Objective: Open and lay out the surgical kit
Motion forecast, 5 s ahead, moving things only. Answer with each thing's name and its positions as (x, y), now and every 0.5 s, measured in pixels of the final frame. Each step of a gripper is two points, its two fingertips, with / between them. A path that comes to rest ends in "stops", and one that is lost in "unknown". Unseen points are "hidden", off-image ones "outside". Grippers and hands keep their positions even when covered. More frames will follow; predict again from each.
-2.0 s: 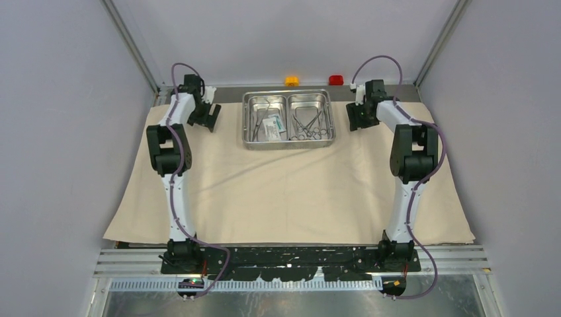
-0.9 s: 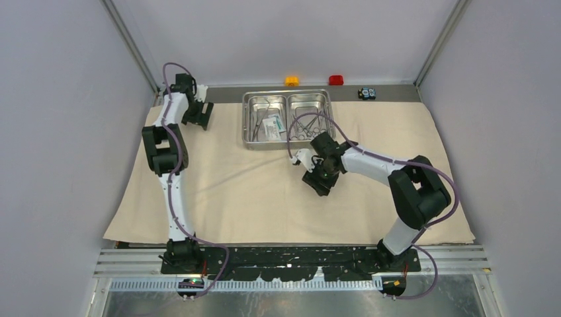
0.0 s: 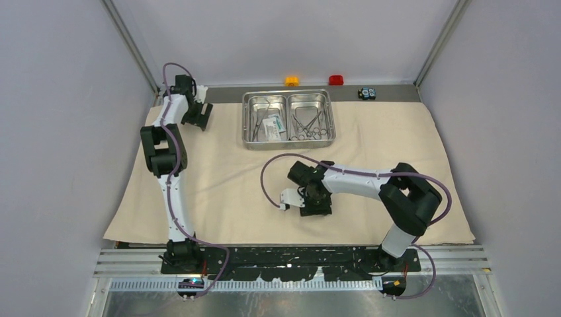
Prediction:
robot's left gripper: (184, 125)/(203, 130) (182, 124)/(202, 130) (181, 125)/(200, 131) (181, 124)/(201, 131) (181, 125)/(201, 131) (181, 124)/(200, 131) (180, 125)/(200, 132) (178, 124)/(198, 133) (175, 124)/(195, 134) (167, 132)/(190, 140) (170, 141)/(193, 147)
robot's right gripper: (325, 214)/(323, 203) (328, 225)/(325, 215) (298, 190)/(301, 179) (282, 190)/(286, 182) (284, 195)/(287, 188) (287, 203)/(289, 196) (290, 212)/(291, 206) (294, 223)/(294, 217) (313, 204)/(316, 192) (361, 155)/(373, 149) (385, 160)/(396, 157)

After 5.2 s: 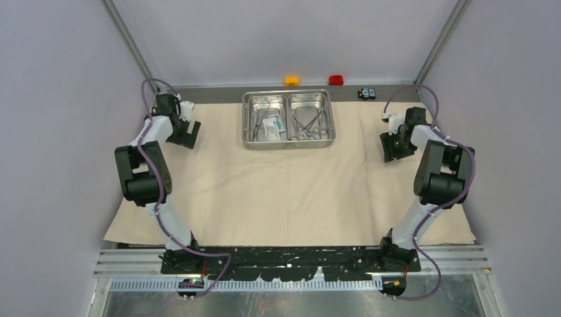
robot's left gripper: (168, 141)/(191, 147) (163, 147)/(186, 152) (151, 166)/(175, 170) (147, 170)/(171, 173) (145, 155)/(170, 156) (157, 145)/(181, 146) (161, 145)/(185, 147) (161, 146)/(185, 149) (160, 147)/(184, 151) (161, 147)/(185, 151) (168, 154)/(190, 158)
robot's right gripper: (387, 161)/(398, 159) (398, 166)/(409, 163) (408, 182)/(419, 179) (424, 199)/(435, 194) (382, 179)/(391, 172) (358, 199)/(364, 191) (364, 204)/(369, 195) (372, 217)/(376, 208) (385, 164)/(395, 158) (385, 147)/(394, 145) (401, 150)/(411, 148)

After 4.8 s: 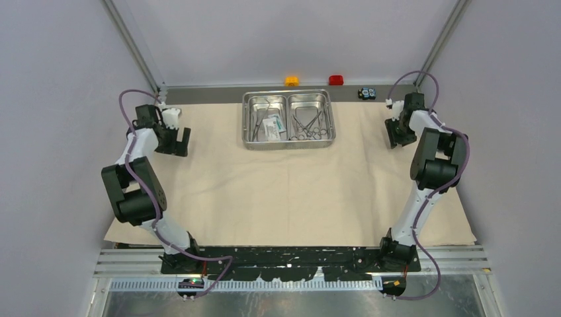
robot's left gripper: (164, 150)/(187, 154) (176, 147)/(198, 150) (197, 128)/(218, 132) (202, 129)/(222, 131) (201, 128)/(221, 131) (200, 128)/(221, 131) (199, 129)/(220, 132) (196, 109)/(219, 111) (244, 102)/(264, 106) (244, 109)/(264, 112) (239, 111)/(260, 117)
robot's right gripper: (393, 148)/(403, 146) (388, 159)/(398, 156) (288, 184)/(290, 174) (269, 215)/(269, 205) (268, 233)/(266, 223) (269, 241)/(267, 232) (269, 239)/(266, 229) (287, 158)/(295, 146) (313, 126)/(324, 120) (326, 122)/(339, 119) (326, 116)/(336, 115)

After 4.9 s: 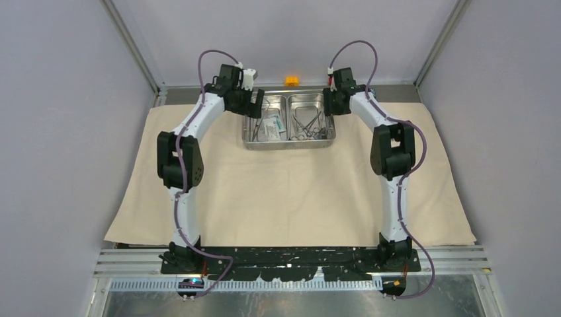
steel two-compartment instrument tray: (288, 119) (294, 120) (331, 119) (339, 120) stops
white sealed packet: (271, 130) (277, 130) (313, 127) (320, 130) (323, 130) (323, 130) (323, 131) (324, 131) (331, 134) (352, 149) (374, 164)
small teal and white packet: (278, 123) (283, 123) (320, 122) (327, 124) (329, 124) (329, 124) (329, 125) (330, 125) hidden hidden (325, 124)
robot's left gripper: (240, 111)/(261, 116) (233, 118)/(253, 126) (226, 122)/(246, 133) (225, 122)/(246, 132) stops
robot's right gripper: (326, 115)/(337, 114) (332, 117)/(335, 117) (372, 122)/(376, 123) (377, 119)/(381, 119) (374, 110)/(392, 111) (318, 110)/(331, 106) (318, 124)/(331, 120) (319, 129)/(328, 126) (322, 125)/(324, 125) (325, 116)/(325, 116) (374, 147)/(374, 147)

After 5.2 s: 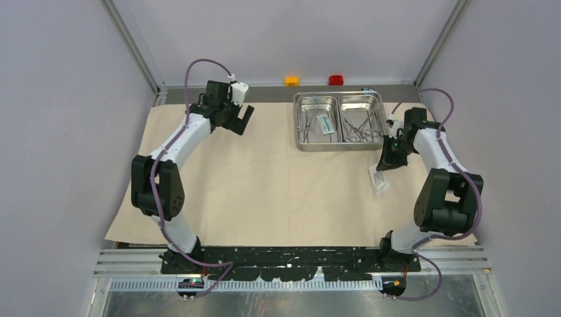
robot's right gripper: (378, 169)/(378, 169) (382, 179)/(382, 179) (381, 176)/(381, 176) (384, 180)/(387, 181) (384, 171)/(396, 173) (339, 116)/(350, 114) (319, 117)/(328, 115) (318, 122)/(328, 120) (322, 121)/(326, 120) (323, 117)/(323, 117) (320, 105)/(328, 104)

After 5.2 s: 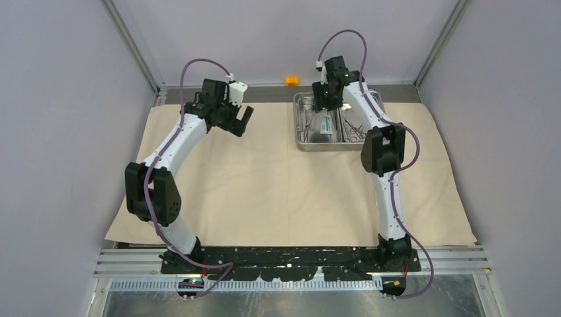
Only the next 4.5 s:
small teal and white packet: (326, 124) (326, 125) (328, 126) (328, 126) (326, 124) (338, 136) (358, 173) (364, 185) stops
robot's right gripper: (317, 111)/(328, 110) (320, 122)/(331, 120) (321, 124)/(332, 122) (325, 124)/(328, 123) (323, 121)/(326, 121) (331, 112)/(334, 111) (358, 174)/(362, 174) (363, 183)/(366, 182) (364, 185)/(368, 184) (361, 189)/(370, 186)

